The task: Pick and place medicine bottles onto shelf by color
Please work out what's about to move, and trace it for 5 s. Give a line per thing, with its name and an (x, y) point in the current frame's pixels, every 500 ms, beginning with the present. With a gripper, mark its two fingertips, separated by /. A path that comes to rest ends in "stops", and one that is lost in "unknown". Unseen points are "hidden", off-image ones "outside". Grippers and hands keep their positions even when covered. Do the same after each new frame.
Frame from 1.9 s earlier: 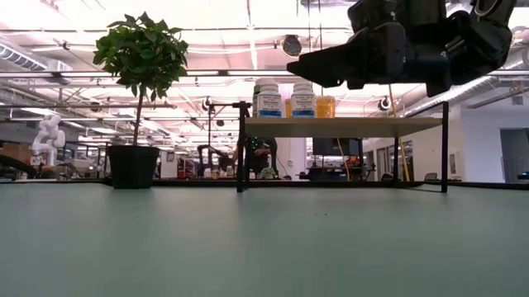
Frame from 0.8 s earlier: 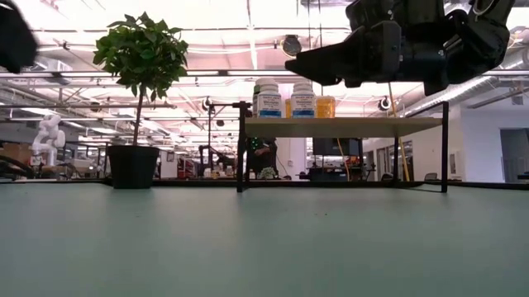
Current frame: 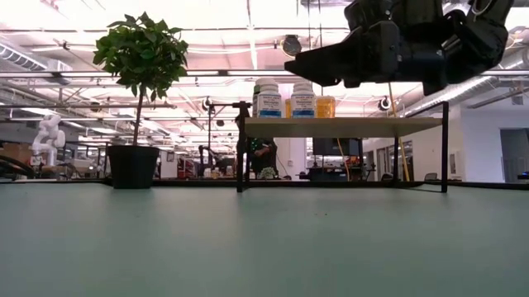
robot's left gripper: outside outside outside outside (124, 175)/(116, 170) (81, 117)/(79, 122) (83, 101)/(89, 106) (82, 98)/(89, 104) (83, 98)/(89, 104) (81, 102)/(87, 108) (75, 109)/(80, 116)
robot's right gripper: (293, 58)/(284, 67) (292, 55)/(283, 66) (276, 46)/(269, 59) outside/(263, 21) (260, 36)/(251, 59) (126, 55)/(130, 83) outside/(8, 113) outside outside outside (41, 77)/(39, 99)

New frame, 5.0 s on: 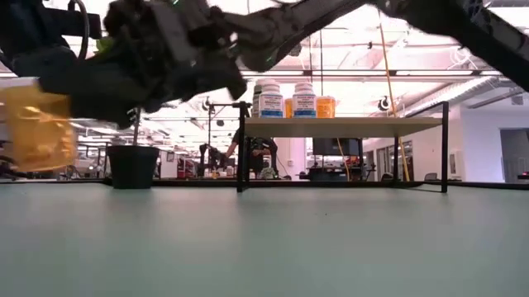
orange pill bottle: (38, 125) (234, 101) (323, 100) (335, 104) (335, 105) (335, 105) (329, 104) (327, 104) (327, 104) (327, 104) hidden
robot's left gripper: (75, 109)/(80, 116) (87, 107)/(92, 115) (171, 108)/(176, 110) (193, 102)/(199, 100) (192, 102)/(199, 99) (186, 106)/(193, 104) (187, 106)/(195, 104) (188, 105)/(195, 103) (277, 42)/(267, 32) (403, 70)/(404, 69) (431, 114)/(436, 113)
robot's right gripper: (41, 77)/(39, 99) (235, 78)/(237, 86) (328, 89)/(337, 90) (330, 94)/(339, 97) (328, 91)/(340, 98) (339, 99)/(350, 101) (335, 106)/(342, 107) (339, 101)/(344, 104) (421, 107)/(416, 119) outside outside

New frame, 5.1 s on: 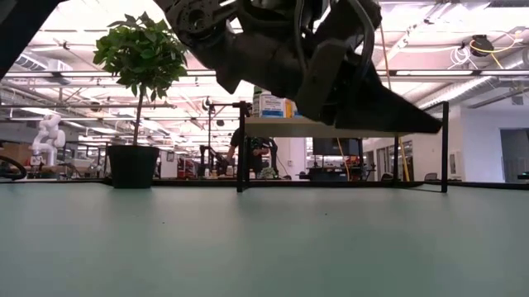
small white bottle: hidden hidden hidden (444, 98) (375, 104) (347, 107) stops
robot's left gripper: (429, 119)/(434, 120) (421, 129)/(425, 130) (423, 124)/(430, 121) (392, 164)/(405, 163) (369, 193)/(382, 196) (346, 206)/(359, 216) (345, 207)/(358, 219) (345, 208)/(357, 220) (345, 208)/(357, 220) (330, 189)/(340, 199) (247, 77)/(246, 66)
robot's right gripper: outside outside outside (427, 78)/(420, 87) (357, 90)/(361, 93) (345, 116)/(350, 118) (348, 111)/(353, 114) (345, 112)/(349, 115) (346, 113)/(350, 117) (356, 79)/(360, 85) (364, 65)/(364, 76)

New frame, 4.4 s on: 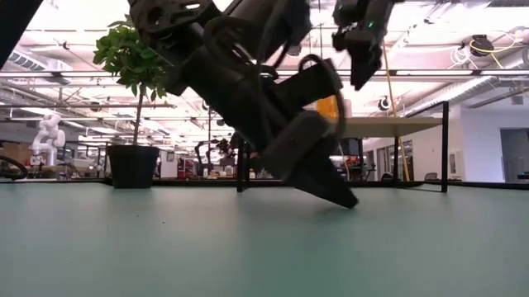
robot's left gripper: (338, 196)/(349, 206) (267, 102)/(270, 93) (169, 64)/(168, 64) (154, 61)/(153, 60) (143, 69)/(142, 68) (142, 78)/(142, 78) (132, 79)/(131, 78) (124, 89)/(123, 88) (127, 71)/(126, 70) (126, 56)/(125, 55) (122, 68)/(121, 67)
robot's right gripper: (352, 88)/(356, 93) (374, 72)/(376, 80) (356, 46)/(348, 55) (391, 34)/(388, 36) (413, 19)/(411, 20) (410, 41)/(409, 42) (426, 37)/(424, 38) (452, 30)/(449, 32) (432, 44)/(430, 46) (470, 36)/(467, 38) (433, 64)/(431, 65)

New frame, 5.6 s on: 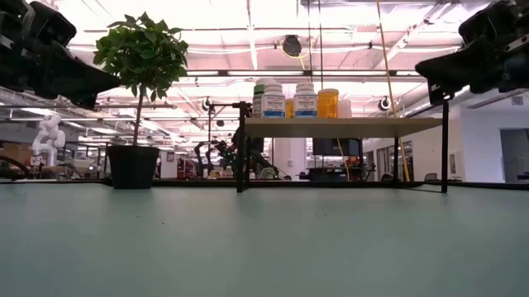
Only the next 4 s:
robot's right gripper: (422, 80)/(421, 81) (416, 68)/(414, 69) stops

